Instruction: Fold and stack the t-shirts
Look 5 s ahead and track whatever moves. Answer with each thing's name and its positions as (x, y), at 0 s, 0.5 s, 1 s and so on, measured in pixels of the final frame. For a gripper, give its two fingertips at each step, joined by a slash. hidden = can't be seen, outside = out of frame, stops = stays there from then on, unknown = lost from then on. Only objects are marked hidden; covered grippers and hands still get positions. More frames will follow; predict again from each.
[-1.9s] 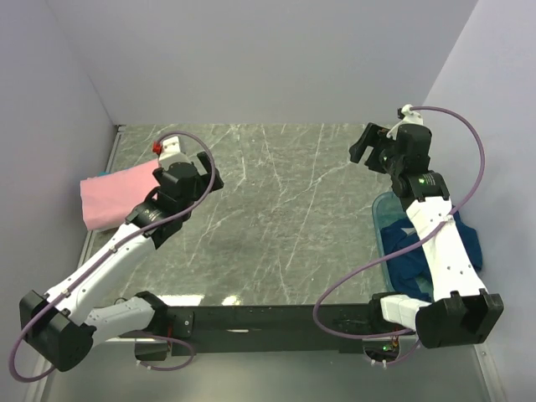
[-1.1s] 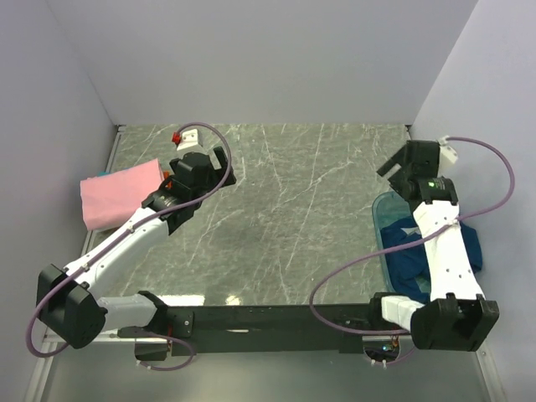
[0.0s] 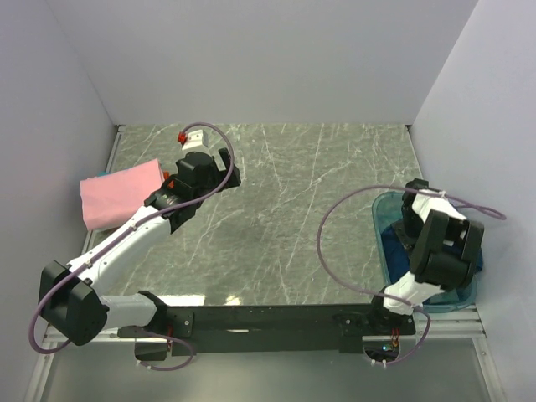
dark blue t-shirt: (429, 251) (430, 251) (431, 240) (422, 211) (399, 154) (310, 146) (279, 210) (276, 218) stops
robot's left gripper: (211, 177)/(238, 171) (210, 174)/(237, 168) (207, 176)/(234, 168) (208, 176)/(234, 169) (206, 177)/(233, 169) (200, 177)/(227, 168) (200, 188)/(227, 178) (209, 228)/(231, 221) (213, 248)/(224, 245) (219, 249)/(228, 247) (231, 247)/(231, 247)
robot's right gripper: (400, 244)/(412, 265) (407, 251)/(411, 258) (415, 246)/(415, 246) (431, 207)/(431, 207) (414, 134)/(414, 134) (329, 111)/(332, 112) (313, 198)/(334, 205) (302, 228)/(325, 230) (305, 233)/(328, 236) (307, 235)/(330, 238) (316, 239)/(320, 239)

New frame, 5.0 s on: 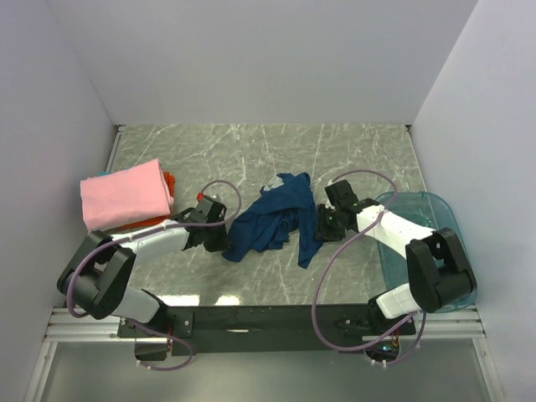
dark blue t-shirt: (276, 218) (275, 212) (247, 181) (259, 181) (264, 189) (265, 199) (265, 199) (265, 199) (265, 199) (269, 196) (274, 175)
robot's left gripper: (230, 248)/(231, 247) (214, 227)/(214, 227) (173, 140)/(173, 140) (167, 106)/(167, 106) (186, 204)/(186, 204) (190, 205)/(190, 205) (190, 207)/(190, 207) (190, 207)/(190, 207) (190, 207)/(190, 207) (191, 197)/(191, 197) (194, 134)/(194, 134)
robot's right gripper: (314, 238)/(322, 239) (330, 215)/(330, 215) (352, 157)/(352, 157) (360, 128)/(360, 128) (321, 241)/(340, 241) (336, 240)/(344, 241) (341, 236)/(345, 237) (340, 236)/(342, 237) (338, 236)/(338, 236) (353, 203)/(353, 203) (377, 141)/(377, 141)

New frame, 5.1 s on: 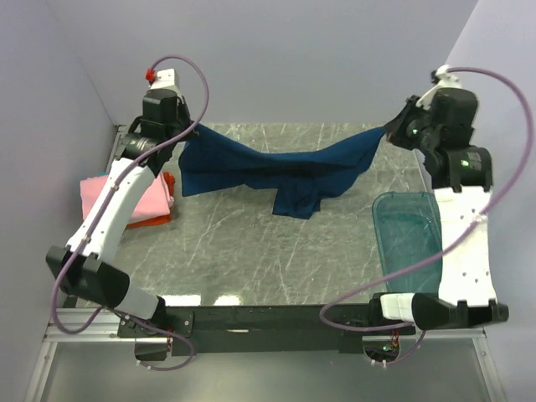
dark blue t-shirt: (276, 169) (295, 163) (286, 185) (300, 101) (292, 135) (294, 181) (275, 210) (273, 210) (273, 210) (273, 210) (278, 210)
robot's left gripper: (190, 124)/(190, 124) (155, 83)/(155, 83) (195, 86)/(195, 86) (168, 59)/(168, 59) (116, 62)/(116, 62) (188, 96)/(188, 96) (209, 133)/(227, 128) (210, 165)/(228, 159) (208, 187)/(227, 180) (209, 188)/(227, 181) (221, 187)/(239, 182)
robot's right gripper: (387, 125)/(387, 125) (451, 77)/(451, 77) (388, 68)/(388, 68) (434, 34)/(434, 34) (498, 20)/(498, 20) (416, 17)/(416, 17) (342, 131)/(361, 138) (330, 147)/(350, 153) (309, 190)/(328, 196) (317, 198)/(336, 205) (331, 194)/(350, 201)

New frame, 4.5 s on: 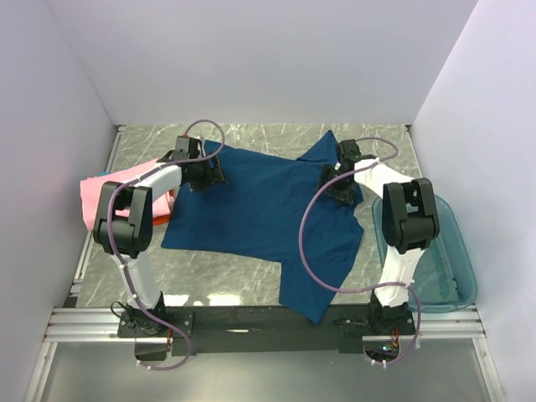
dark blue t-shirt: (273, 210) (278, 209) (283, 209) stops
robot's left gripper: (210, 188)/(227, 181) (221, 187)/(239, 182) (223, 177)/(241, 172) (190, 183)/(207, 177) (173, 230)/(182, 224) (173, 237)/(180, 231) (173, 238)/(180, 233) (174, 239)/(179, 236) (177, 237)/(177, 237) (178, 232)/(178, 232) (177, 232)/(177, 232)
robot's right gripper: (317, 198)/(336, 205) (331, 194)/(350, 201) (334, 191)/(353, 199) (332, 180)/(351, 189) (324, 173)/(343, 180) (324, 172)/(342, 179) (324, 171)/(343, 179) (324, 173)/(343, 181) (319, 181)/(338, 187) (316, 253)/(334, 256) (315, 292)/(333, 293)

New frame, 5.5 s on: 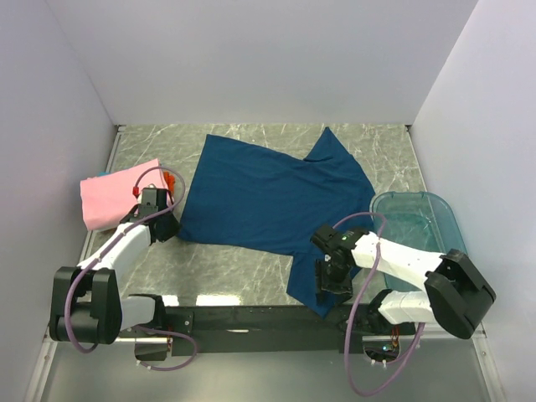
robot's right gripper: (318, 303)/(334, 305) (326, 304)/(326, 304) (314, 270)/(316, 270) (323, 288)/(334, 288) (318, 301)/(331, 302) (324, 303)/(326, 303) (340, 293)/(340, 293) (332, 297)/(345, 298) (333, 307)/(344, 309) (337, 307)/(338, 307) (337, 302)/(337, 302)

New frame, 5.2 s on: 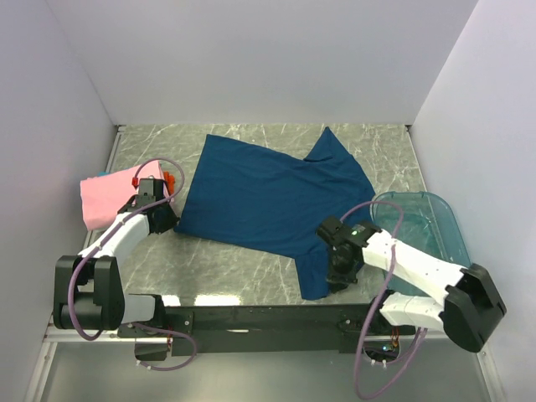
robot's right gripper: (333, 291)/(333, 291) (341, 296)/(341, 296) (338, 297)/(338, 297) (341, 304)/(350, 305) (310, 284)/(319, 284) (297, 292)/(304, 290) (297, 298)/(298, 297) (285, 293)/(285, 293) (281, 286)/(291, 284) (305, 309)/(317, 307) (304, 316)/(317, 314)

